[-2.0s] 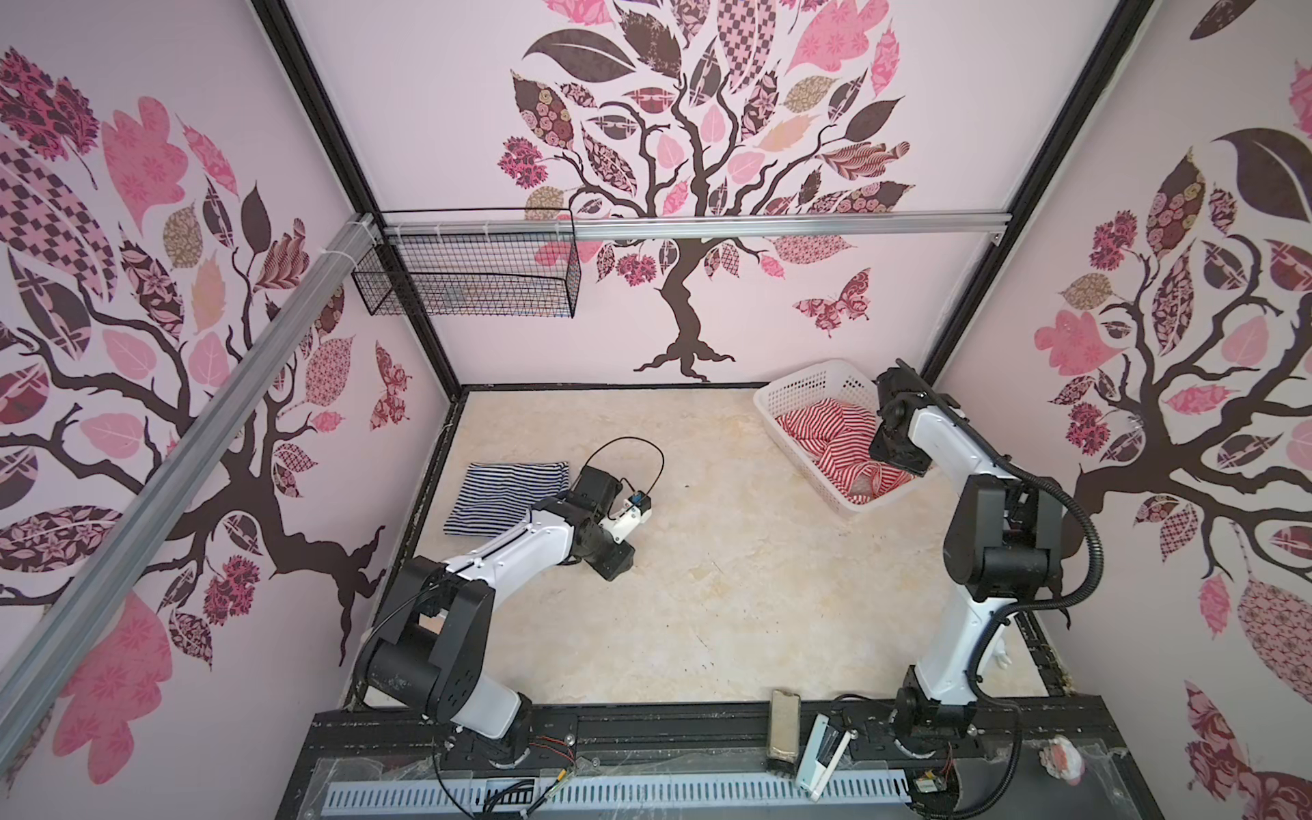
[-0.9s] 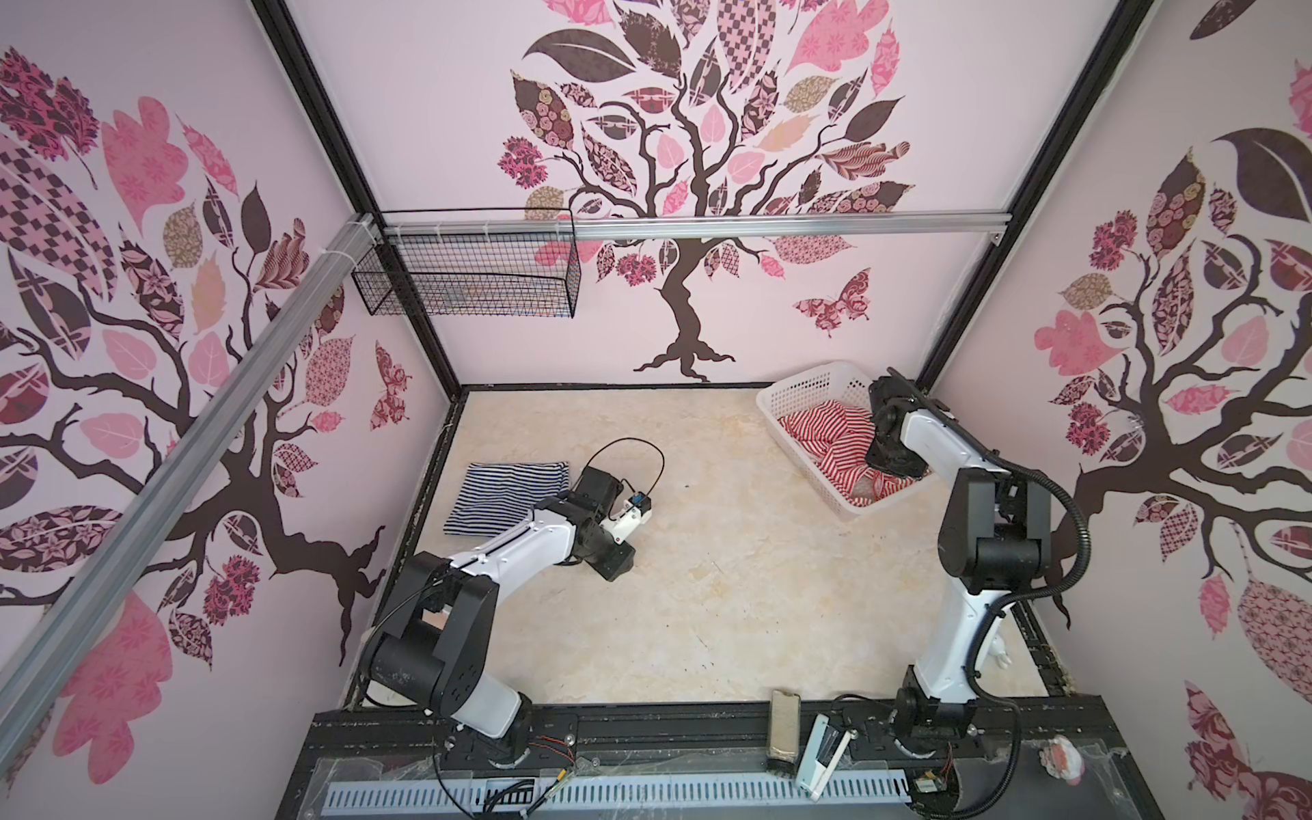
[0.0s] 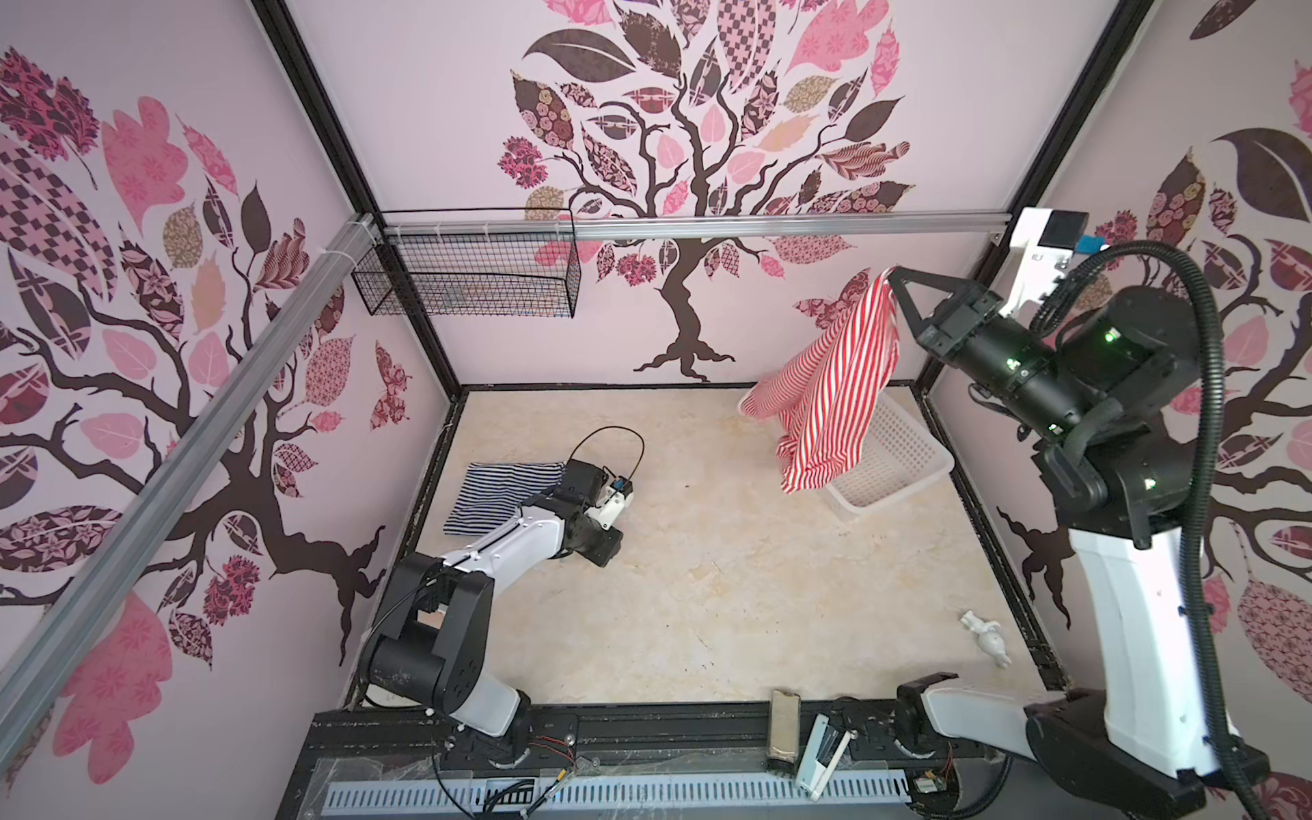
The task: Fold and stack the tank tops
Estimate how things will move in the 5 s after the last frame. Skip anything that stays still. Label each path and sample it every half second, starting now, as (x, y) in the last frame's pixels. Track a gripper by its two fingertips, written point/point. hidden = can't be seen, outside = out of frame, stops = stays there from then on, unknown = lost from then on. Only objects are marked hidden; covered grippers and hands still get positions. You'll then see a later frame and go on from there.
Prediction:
red and white striped tank top: (832, 389) (764, 507) (742, 536) (752, 527) (754, 526) (754, 527) (754, 527) (754, 527) (742, 519) (736, 494) (724, 484)
white plastic laundry basket: (853, 437) (853, 437) (853, 437) (881, 433) stops
left gripper: (617, 551)/(605, 566) (617, 553)/(603, 568) (619, 562)/(604, 576) (639, 579)/(623, 591) (687, 611)/(670, 622) (729, 638)/(714, 648) (746, 630)/(737, 641) (744, 609)/(738, 619) (668, 469)/(662, 476) (603, 427)/(598, 437) (558, 391)/(554, 403)
right gripper: (890, 271)/(892, 279) (784, 390)/(788, 398) (756, 430)/(762, 439) (794, 435)/(800, 443) (804, 450)/(810, 458) (811, 463)/(817, 471) (816, 470)/(822, 478) (816, 471)/(822, 480) (824, 449)/(828, 457) (879, 426)/(882, 434) (900, 404)/(903, 412)

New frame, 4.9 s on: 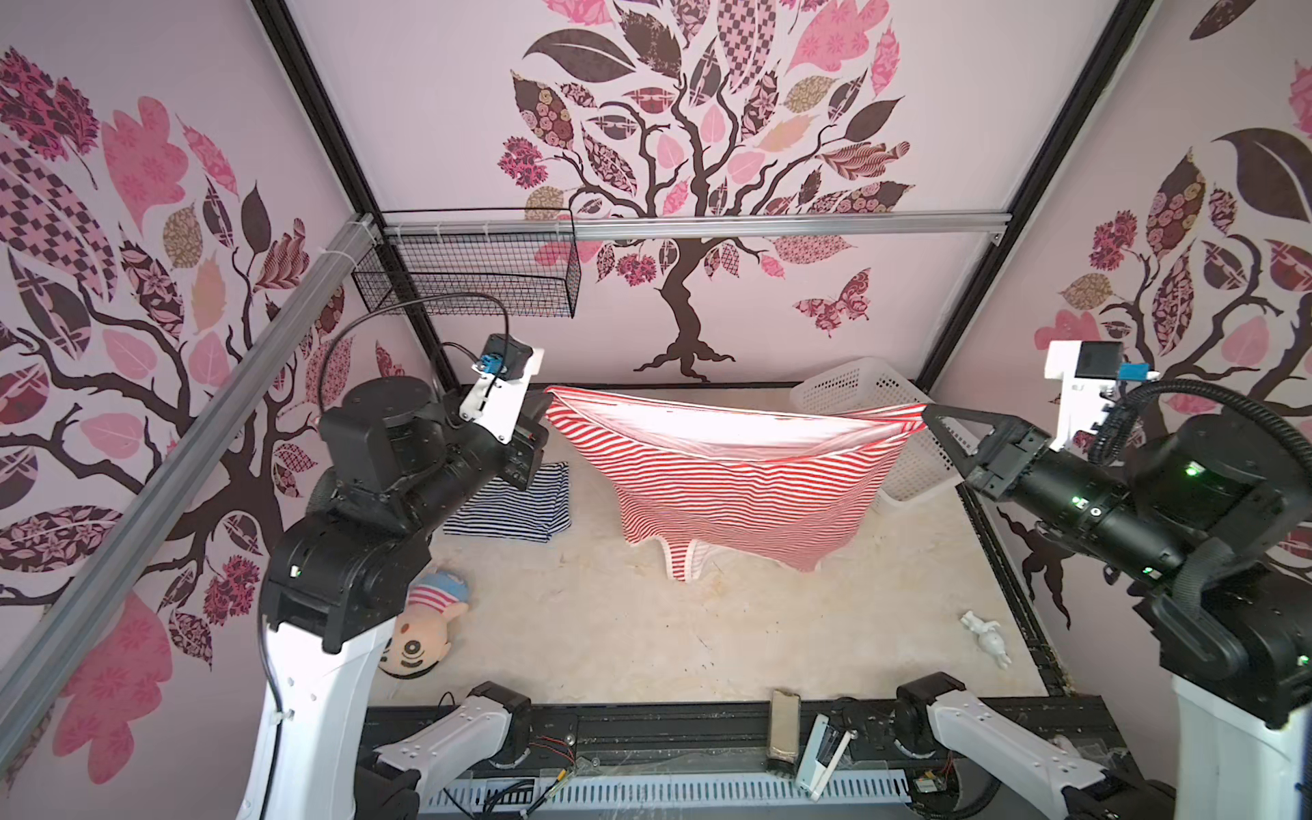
red and white striped tank top: (732, 474) (693, 525) (688, 402) (685, 412) (683, 481) (681, 507) (675, 525) (676, 525) (676, 525) (698, 545) (711, 570)
left gripper: (551, 394)/(547, 406) (584, 381)/(580, 392) (586, 335)/(581, 345) (587, 435)/(581, 444) (593, 551)/(585, 560) (588, 599)/(578, 609) (580, 623)/(566, 635) (600, 582)/(585, 594) (619, 541)/(605, 553) (650, 567)/(633, 577) (671, 571)/(654, 580)
right gripper: (922, 408)/(925, 416) (812, 389)/(816, 398) (797, 321)/(800, 329) (794, 422)/(797, 429) (791, 532)/(795, 538) (801, 558)/(806, 566) (801, 562)/(813, 576) (778, 564)/(788, 575) (754, 566)/(763, 574) (786, 532)/(796, 543) (793, 518)/(804, 529)

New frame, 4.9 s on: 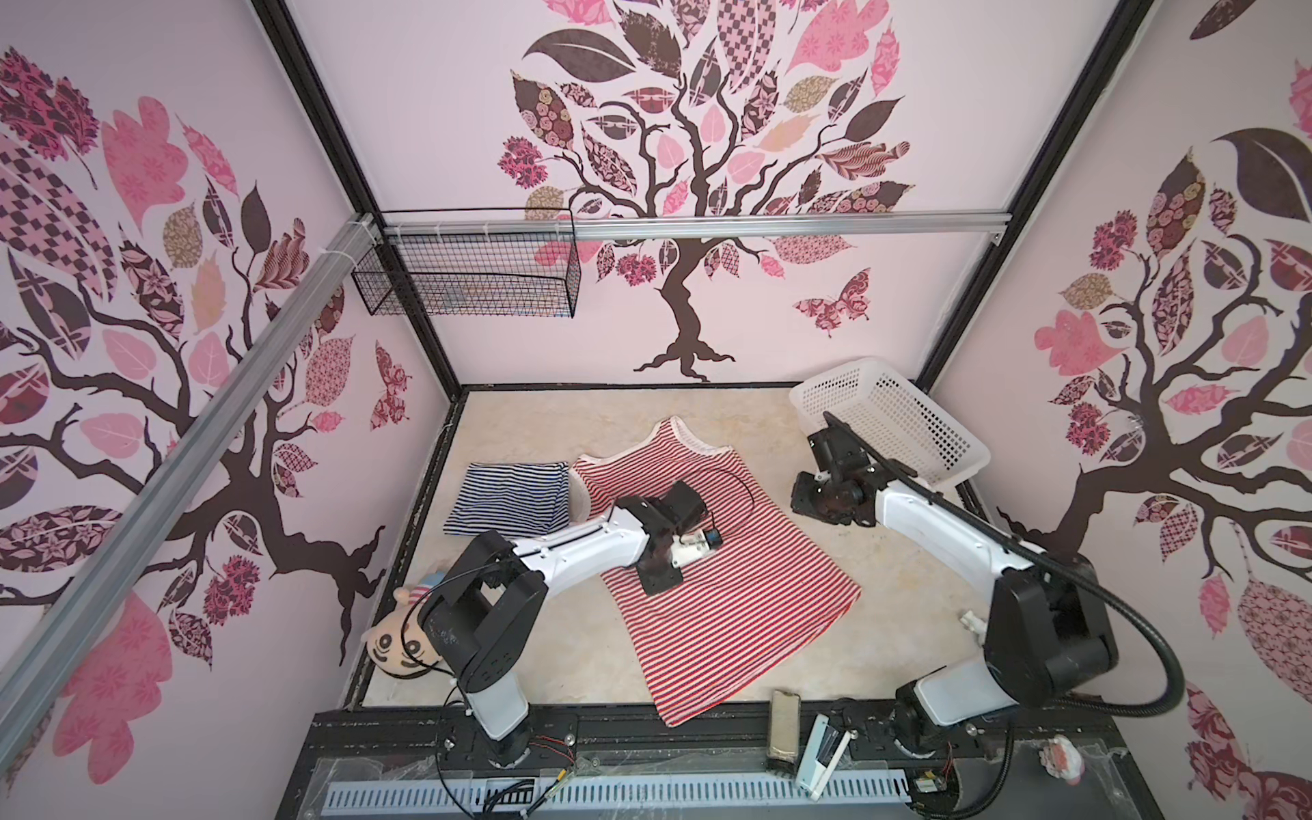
red and white striped tank top: (711, 570) (708, 570) (720, 553) stops
navy and white striped tank top: (508, 500) (508, 500) (508, 500) (509, 500) (507, 500) (488, 496) stops
left gripper: (674, 584)/(656, 592) (659, 518)/(644, 529) (654, 522)/(639, 533) (636, 528)/(622, 539) (603, 514)/(591, 526) (564, 510)/(551, 523) (607, 506)/(594, 519) (603, 497)/(593, 507) (599, 491)/(591, 499) stops
right gripper: (791, 502)/(802, 515) (802, 579)/(812, 588) (797, 532)/(808, 539) (792, 494)/(804, 501) (791, 513)/(805, 521) (812, 576)/(824, 586) (797, 592)/(808, 601) stops

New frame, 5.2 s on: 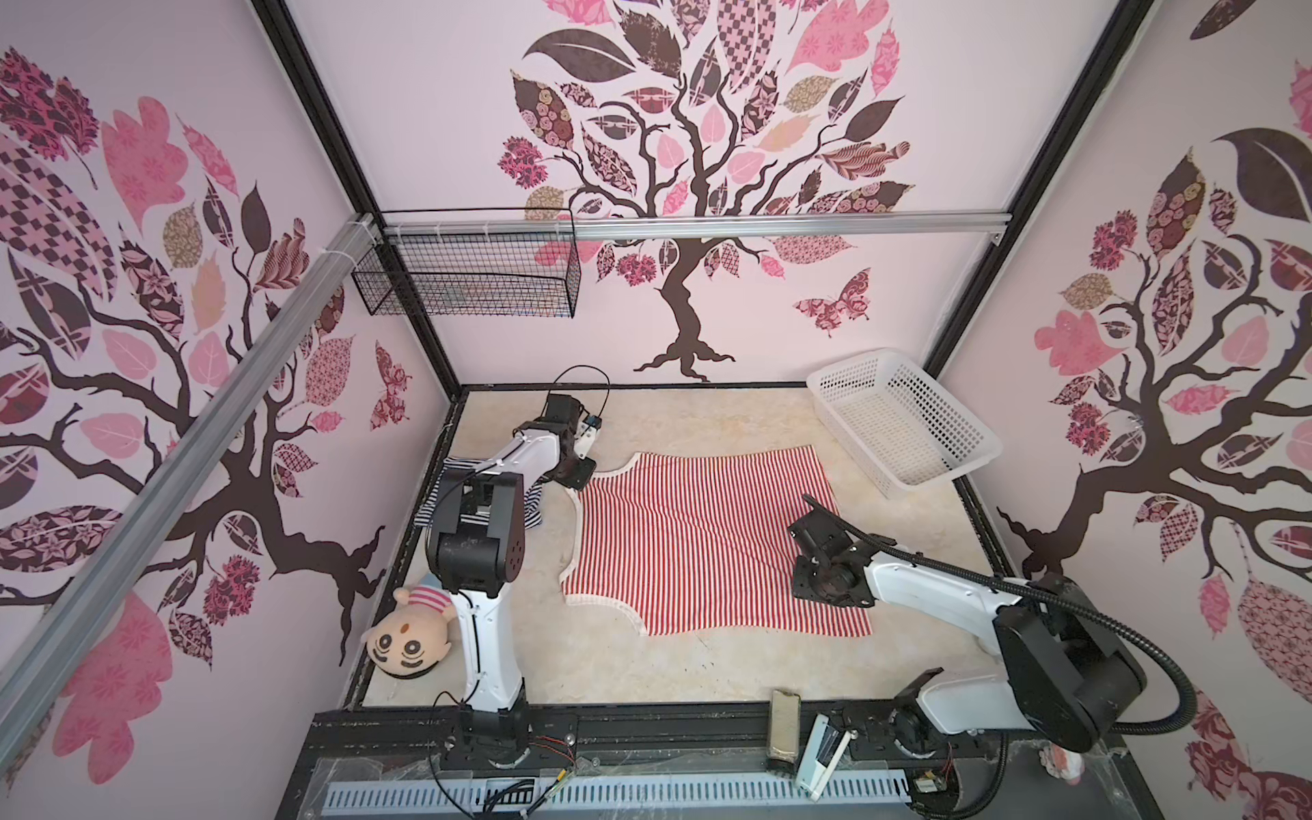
left gripper: (586, 482)/(578, 490) (612, 499)/(600, 510) (620, 541)/(606, 554) (612, 564)/(599, 575) (609, 566)/(595, 577) (617, 579)/(599, 591) (651, 631)/(624, 644) (651, 638)/(622, 651) (647, 643)/(620, 654) stops
right gripper: (793, 590)/(804, 599) (786, 577)/(797, 587) (766, 509)/(780, 518) (762, 477)/(774, 484) (773, 495)/(785, 503) (792, 532)/(805, 543) (828, 611)/(845, 625) (833, 624)/(847, 637) (834, 627)/(847, 638) (833, 624)/(843, 634) (831, 618)/(839, 629)

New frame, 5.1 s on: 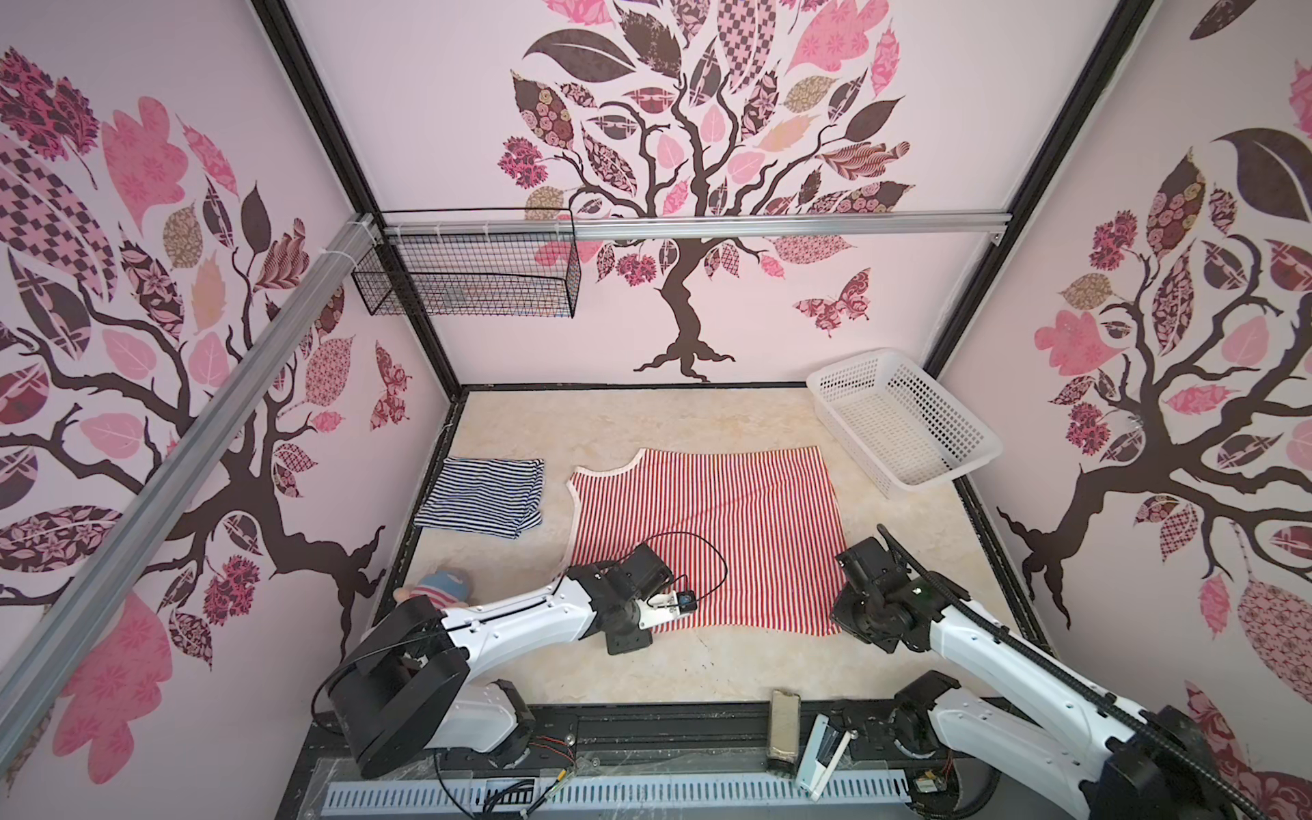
red and white striped tank top: (709, 541) (709, 541) (703, 553) (701, 543) (707, 537) (705, 535) (704, 535) (700, 536) (692, 542) (692, 560) (693, 564)
left gripper: (640, 644)/(621, 652) (636, 648)/(623, 652) (633, 658)/(621, 662) (631, 601)/(619, 607) (636, 574)/(623, 580) (636, 551)/(623, 560) (611, 589)/(593, 599) (583, 607)/(569, 615) (565, 609)/(553, 615) (555, 622)/(540, 630) (594, 527)/(578, 538)
right gripper: (830, 617)/(838, 627) (830, 615)/(836, 623) (840, 597)/(847, 605) (830, 576)/(836, 584) (826, 549)/(832, 558) (822, 531)/(830, 541) (808, 559)/(818, 571) (801, 569)/(812, 580) (800, 587)/(810, 597) (809, 599)/(820, 609) (799, 522)/(812, 534)

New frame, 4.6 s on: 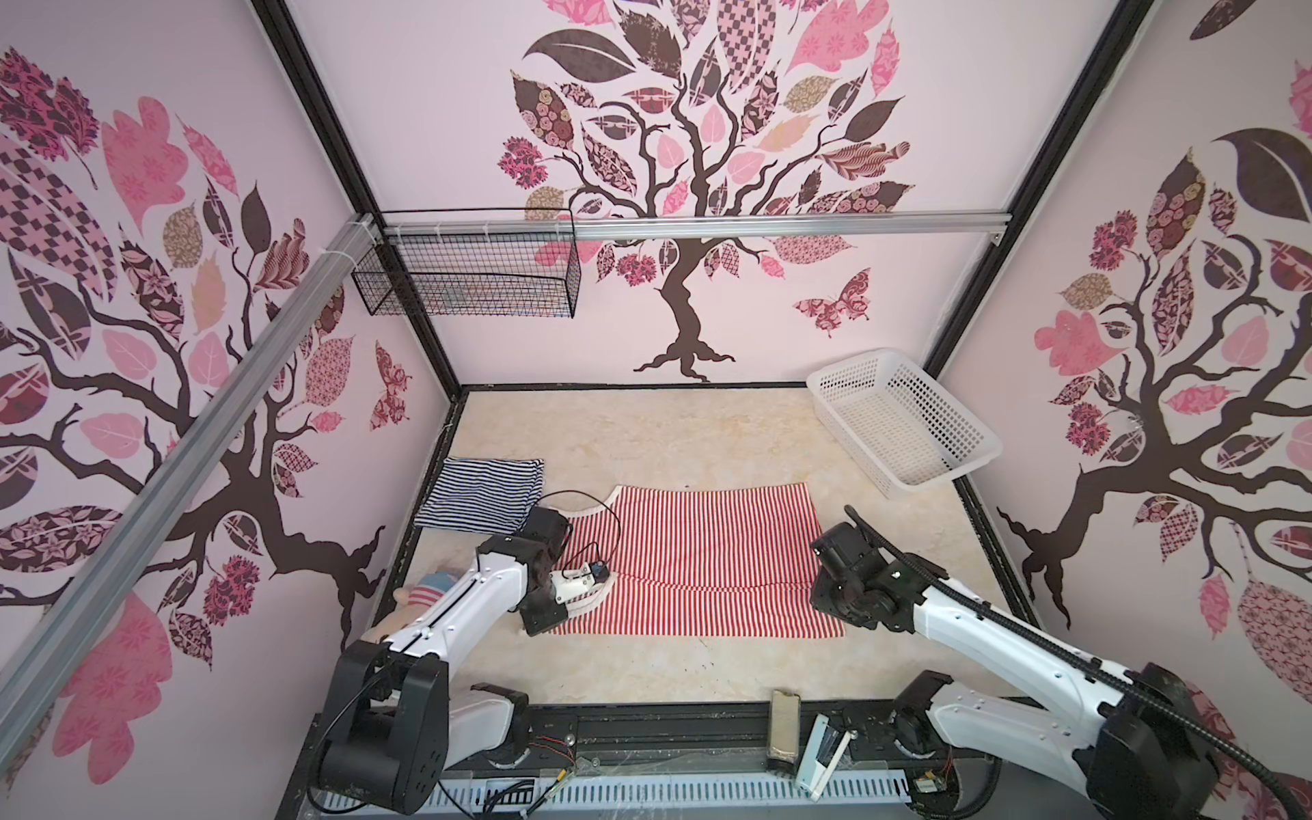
left gripper: (554, 625)/(537, 633) (605, 502)/(588, 515) (618, 496)/(606, 507) (623, 492)/(613, 502) (622, 488)/(613, 497) (621, 485)/(613, 493) (617, 514)/(609, 522) (617, 553)/(607, 563) (613, 559)/(602, 570) (620, 556)/(606, 570) (615, 573)/(601, 586)
right gripper: (812, 601)/(822, 611) (795, 502)/(810, 515) (787, 486)/(801, 496) (787, 482)/(800, 490) (793, 486)/(803, 493) (798, 489)/(807, 496) (809, 508)/(817, 514) (815, 541)/(823, 549) (818, 554)/(827, 563) (811, 550)/(821, 562) (804, 567)/(816, 579)

